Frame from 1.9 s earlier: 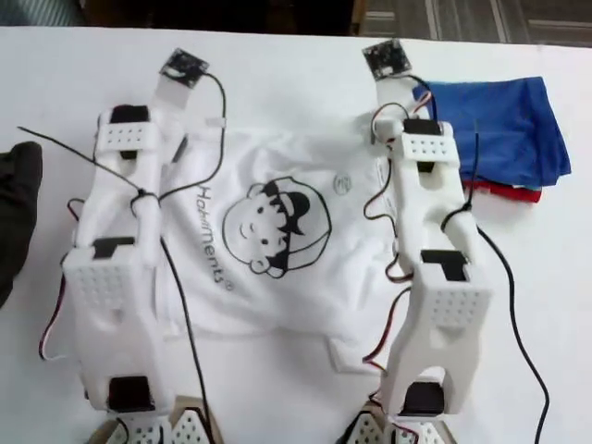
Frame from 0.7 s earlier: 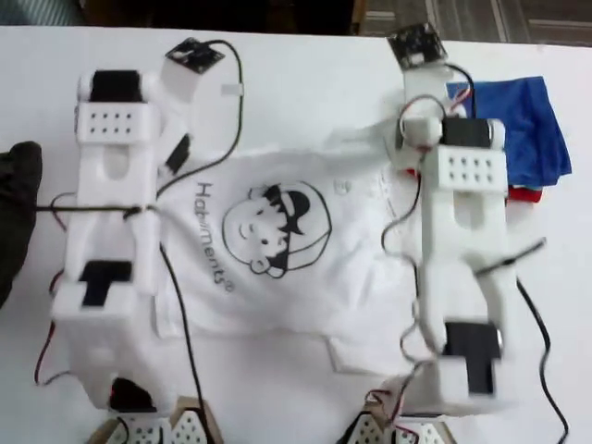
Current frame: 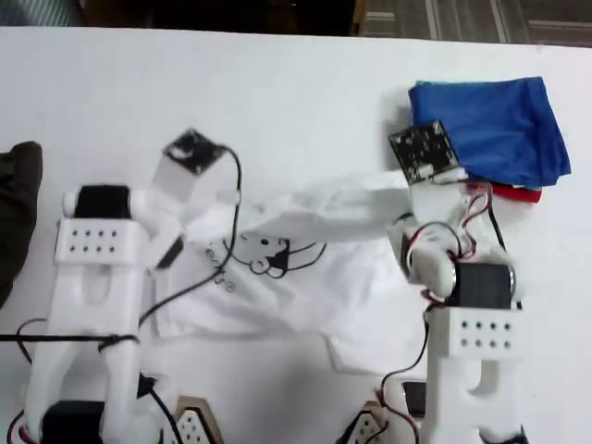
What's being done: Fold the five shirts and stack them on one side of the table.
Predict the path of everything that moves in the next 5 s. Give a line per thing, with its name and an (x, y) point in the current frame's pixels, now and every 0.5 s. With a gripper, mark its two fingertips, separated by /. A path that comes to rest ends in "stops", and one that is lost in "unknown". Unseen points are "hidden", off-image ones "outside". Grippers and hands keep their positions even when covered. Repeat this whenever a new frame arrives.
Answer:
white printed T-shirt: (290, 263) (290, 274) (290, 280) (290, 280) (290, 280) (290, 280) (290, 280) (290, 280) (290, 280) (282, 265) (278, 253)
left gripper: (173, 245)/(179, 248) (178, 277)/(183, 280) (183, 295)/(189, 298) (187, 295)/(195, 300) (179, 280)/(197, 291) (176, 241)/(212, 264) (186, 222)/(209, 236) (190, 224)/(202, 231) (191, 229)/(200, 234) (179, 202)/(187, 206) (171, 179)/(179, 183)
right gripper: (406, 245)/(412, 243) (406, 281)/(412, 278) (397, 306)/(402, 303) (397, 306)/(402, 303) (391, 292)/(408, 283) (386, 236)/(416, 224) (386, 211)/(405, 203) (379, 213)/(389, 208) (366, 219)/(374, 215) (359, 205)/(366, 202) (358, 181)/(365, 177)

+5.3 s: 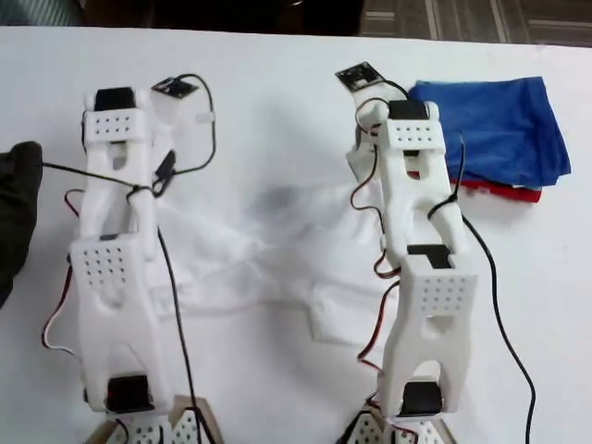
white printed T-shirt: (277, 248) (277, 248) (277, 251) (277, 251) (277, 251) (277, 251) (277, 252) (277, 255) (277, 257) (275, 253) (269, 234)
left gripper: (166, 167)/(174, 171) (161, 167)/(169, 171) (171, 232)/(179, 236) (174, 257)/(183, 261) (175, 263)/(183, 267) (174, 264)/(182, 267) (173, 285)/(181, 289) (173, 290)/(182, 293) (171, 275)/(179, 279) (169, 260)/(178, 264) (155, 223)/(165, 227)
right gripper: (358, 167)/(365, 164) (356, 161)/(364, 157) (337, 191)/(344, 187) (330, 238)/(337, 233) (327, 241)/(334, 236) (295, 247)/(302, 242) (293, 269)/(301, 263) (311, 274)/(319, 269) (332, 250)/(340, 245) (340, 235)/(347, 230) (332, 200)/(339, 196)

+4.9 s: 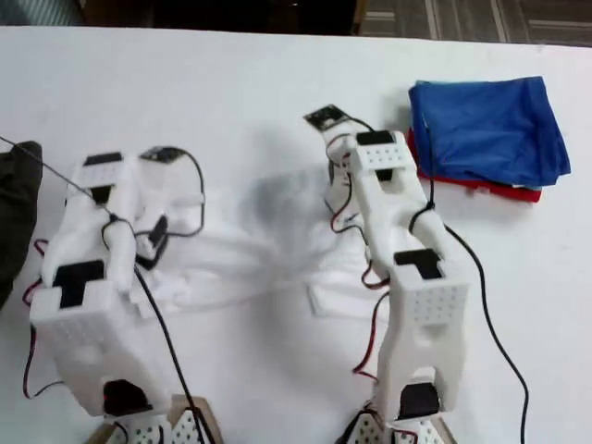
white printed T-shirt: (270, 237) (265, 221) (262, 211) (262, 211) (262, 211) (262, 211) (262, 211) (262, 211) (262, 211) stops
left gripper: (156, 228)/(166, 232) (149, 201)/(160, 204) (146, 192)/(156, 195) (157, 239)/(166, 243) (162, 264)/(170, 267) (163, 268)/(170, 271) stops
right gripper: (334, 203)/(341, 199) (322, 187)/(330, 182) (315, 171)/(323, 167) (316, 171)/(324, 166) (306, 212)/(313, 206) (302, 233)/(310, 228) (301, 247)/(308, 241) (299, 261)/(306, 255) (331, 239)/(338, 234) (350, 231)/(358, 227) (369, 219)/(376, 214)

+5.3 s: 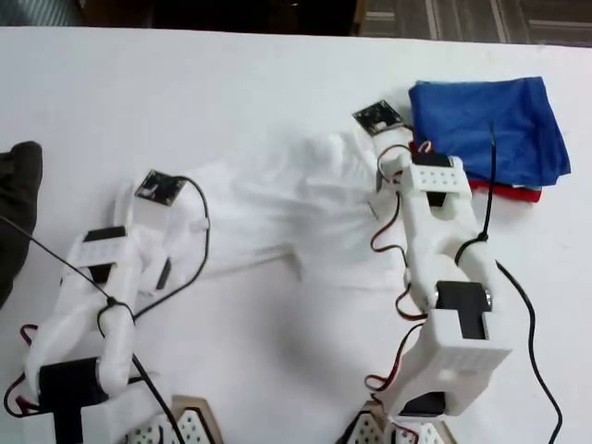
white printed T-shirt: (267, 214) (265, 213) (265, 213) (265, 213) (264, 212) (263, 210) (259, 206) stops
right gripper: (378, 212)/(386, 207) (345, 234)/(352, 228) (316, 262)/(326, 251) (301, 280)/(314, 260) (303, 268)/(316, 248) (312, 237)/(318, 229) (317, 198)/(322, 192) (312, 168)/(317, 162) (312, 183)/(320, 173) (312, 201)/(325, 186) (310, 215)/(326, 197)

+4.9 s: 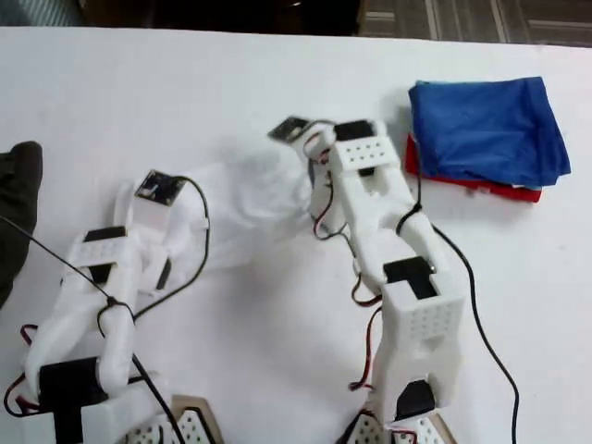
white printed T-shirt: (257, 205) (257, 205) (257, 205) (257, 205) (257, 205) (257, 205) (252, 207) (228, 217) (204, 227) (219, 220) (244, 210)
left gripper: (163, 269)/(170, 272) (163, 269)/(170, 272) (163, 269)/(170, 272) (142, 236)/(150, 238) (98, 216)/(128, 217) (111, 219)/(151, 234) (137, 206)/(157, 220) (117, 209)/(130, 217) (97, 211)/(104, 213) (164, 194)/(170, 196) (253, 172)/(260, 174)
right gripper: (312, 216)/(328, 198) (296, 208)/(309, 195) (281, 200)/(291, 191) (332, 169)/(342, 163) (400, 185)/(409, 180) (432, 279)/(440, 275) (448, 310)/(456, 309) (447, 322)/(455, 321) (446, 333)/(453, 332) stops

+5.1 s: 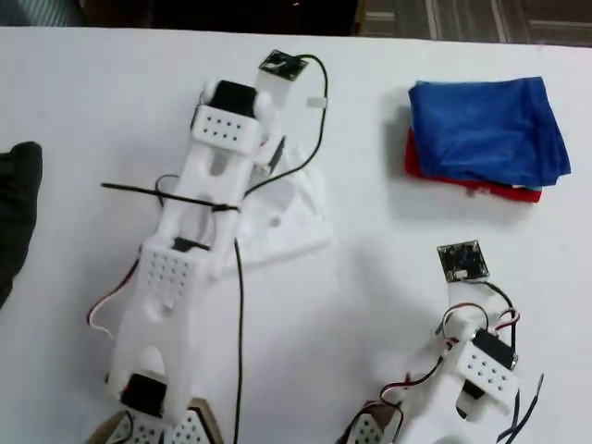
left gripper: (271, 167)/(278, 170) (259, 169)/(267, 173) (246, 171)/(257, 176) (234, 173)/(247, 179) (258, 183)/(269, 189) (282, 192)/(291, 198) (294, 198)/(302, 204) (261, 190)/(270, 195) (228, 182)/(237, 186) (210, 175)/(219, 179) (198, 166)/(205, 170)
right gripper: (448, 336)/(455, 335) (448, 336)/(455, 335) (448, 336)/(455, 335) (448, 336)/(455, 335) (448, 336)/(455, 335) (448, 336)/(455, 335) (448, 336)/(455, 335) (448, 336)/(455, 335) (448, 336)/(455, 335) (438, 317)/(445, 315) (387, 244)/(394, 241)

